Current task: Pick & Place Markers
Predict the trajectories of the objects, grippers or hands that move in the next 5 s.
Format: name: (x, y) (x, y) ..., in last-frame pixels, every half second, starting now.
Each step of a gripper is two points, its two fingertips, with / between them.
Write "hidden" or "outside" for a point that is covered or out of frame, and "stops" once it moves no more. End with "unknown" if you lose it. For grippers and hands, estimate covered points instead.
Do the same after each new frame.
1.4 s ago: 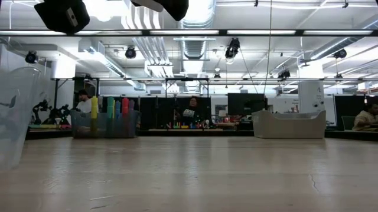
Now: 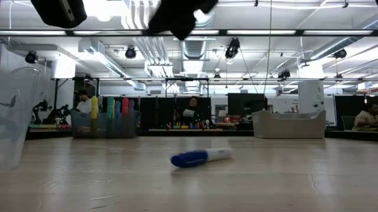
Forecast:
white marker with blue cap: (201, 157) (204, 157) (207, 158) (204, 144) (178, 76) (153, 16) (141, 2) (138, 1) (137, 2) (137, 2) hidden
robot's left gripper: outside outside outside outside outside outside outside (120, 3)/outside (125, 6)/outside outside outside
robot's right gripper: (151, 23)/(149, 29) (226, 114)/(200, 112) (225, 147)/(204, 140) (227, 172)/(218, 169) (186, 106)/(185, 106) (165, 25)/(164, 27) (150, 7)/(150, 8) (147, 6)/(147, 8) stops

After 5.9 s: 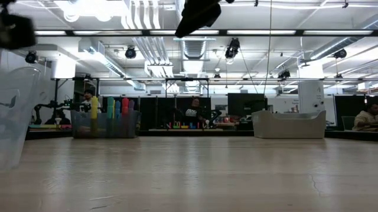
robot's left gripper: outside outside outside (48, 36)/(46, 33) (107, 6)/(106, 6) outside (92, 20)/(92, 20) (92, 26)/(92, 26) (89, 45)/(89, 45) stops
robot's right gripper: (186, 16)/(179, 35) (191, 25)/(183, 41) (196, 43)/(191, 53) (174, 63)/(174, 63) (178, 34)/(178, 34) (221, 2)/(221, 3) outside/(262, 0) outside outside (311, 8)/(310, 8) (311, 8)/(310, 8)

